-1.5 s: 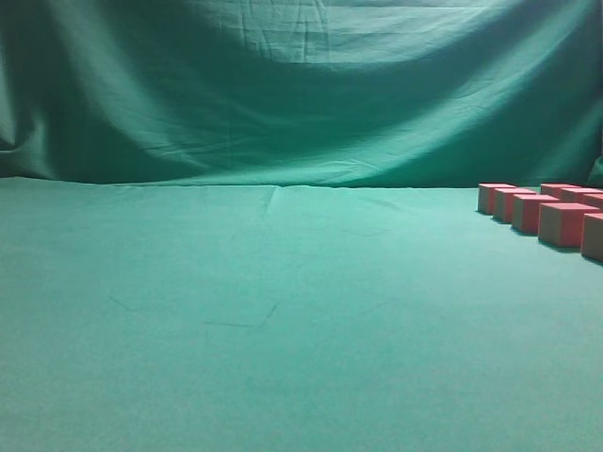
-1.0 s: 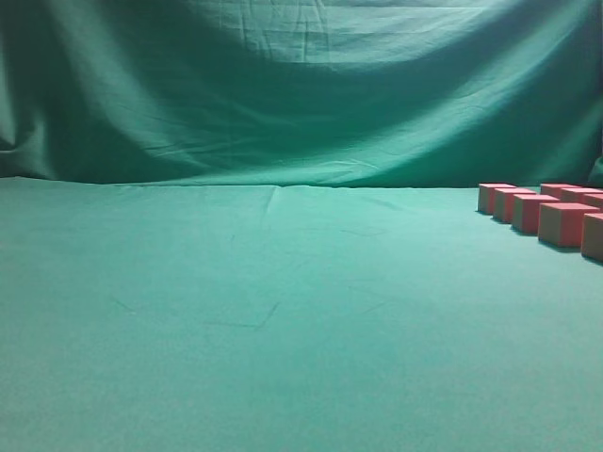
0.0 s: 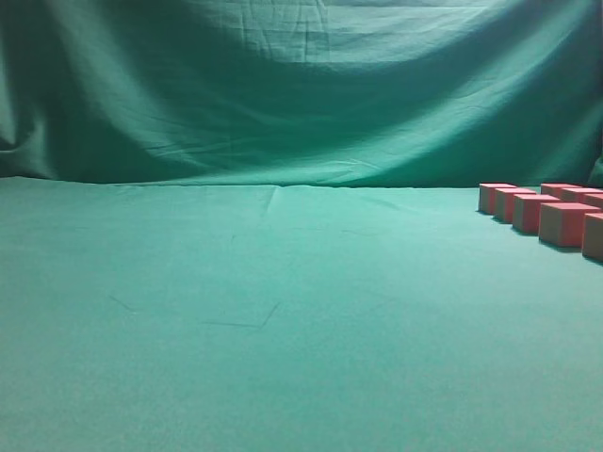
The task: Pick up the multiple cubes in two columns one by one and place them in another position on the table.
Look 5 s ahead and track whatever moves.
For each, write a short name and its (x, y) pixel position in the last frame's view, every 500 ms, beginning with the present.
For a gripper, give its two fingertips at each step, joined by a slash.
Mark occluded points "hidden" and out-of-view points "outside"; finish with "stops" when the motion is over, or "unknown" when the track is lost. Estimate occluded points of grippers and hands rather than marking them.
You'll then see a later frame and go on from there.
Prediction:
pink cube: (599, 237) (599, 237) (599, 237) (599, 237) (599, 237) (600, 228) (601, 216) (558, 204) (461, 190) (369, 178) (369, 207)
black robot gripper: outside outside outside outside (586, 190)/(601, 184) (584, 202)/(601, 194) (582, 216)/(601, 207) (539, 218)/(563, 209) (444, 206)/(471, 197) (354, 197)/(384, 188) (353, 226)/(384, 215)

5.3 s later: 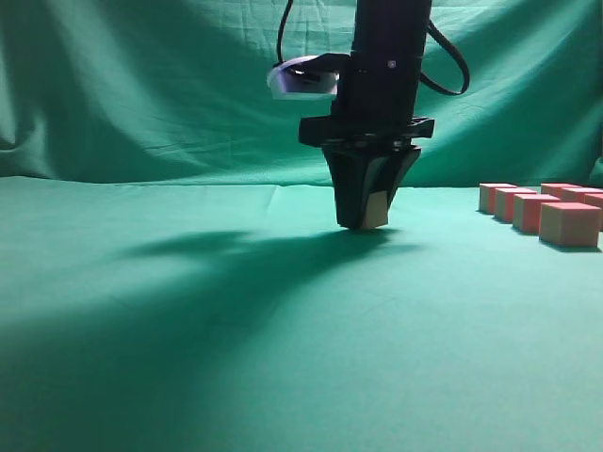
pink cube: hidden hidden hidden hidden hidden hidden hidden hidden hidden (405, 1) (310, 84)
black robot gripper: (350, 229)/(382, 218) (339, 236)/(393, 222) (317, 172)/(382, 164) outside outside outside outside outside outside outside (277, 117)/(304, 109)

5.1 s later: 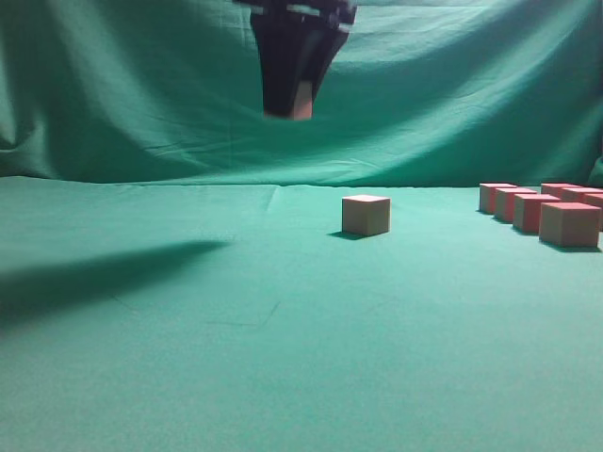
pink cube: (291, 101) (303, 161) (312, 207) stops
black robot gripper: (277, 117)/(304, 109) (293, 177)/(314, 170) (305, 223)/(321, 216) (304, 224)/(320, 216) (304, 224)/(319, 216) (309, 222)/(323, 215) (308, 228)/(323, 218) (303, 227)/(326, 214) (290, 137)/(329, 124) outside outside

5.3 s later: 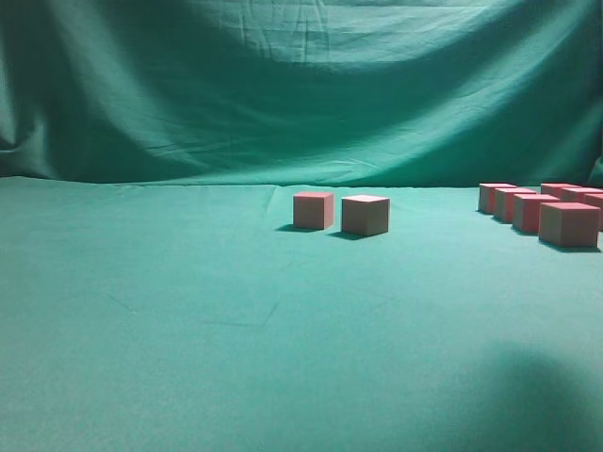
pink cube: (568, 225) (568, 225) (568, 225) (573, 223) (580, 220) hidden (169, 2) (192, 17) (240, 122) (240, 172) (247, 190)
black robot gripper: outside outside outside (536, 230)/(599, 223) (557, 236)/(599, 228) outside outside (163, 17)/(215, 22) (213, 134)/(257, 128) (217, 186)/(257, 179) (225, 203)/(264, 197)

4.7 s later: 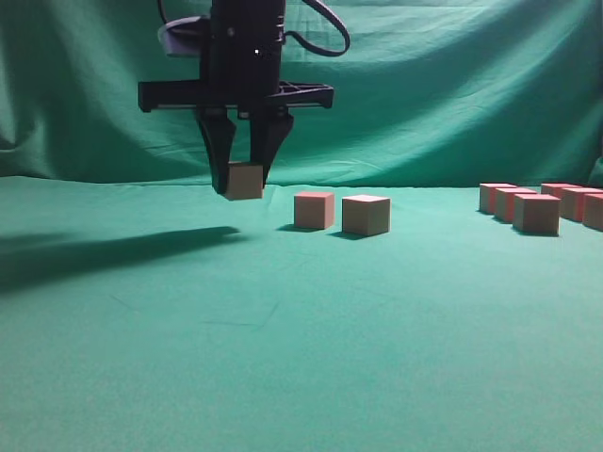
pink cube: (242, 181) (249, 195) (254, 208) stops
black robot gripper: (220, 194)/(259, 187) (228, 209)/(266, 202) (234, 221)/(271, 214) (236, 226)/(273, 218) (230, 228)/(276, 219) (221, 225)/(276, 215) (214, 213)/(268, 203) (207, 202)/(261, 192) outside outside outside

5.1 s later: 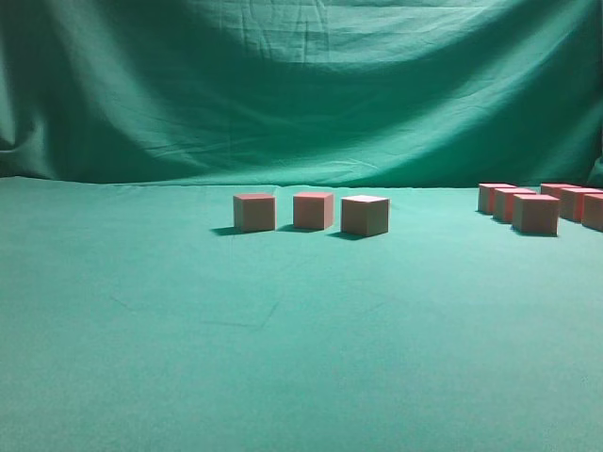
pink cube: hidden hidden hidden hidden hidden hidden (450, 66) (231, 73) (195, 169) (208, 192) (212, 209)
black robot gripper: outside outside outside outside (601, 231)/(601, 226) outside (412, 88)/(476, 75) (194, 92)/(255, 85) (167, 188)/(219, 189) (183, 210)/(233, 210) (188, 225)/(236, 224)

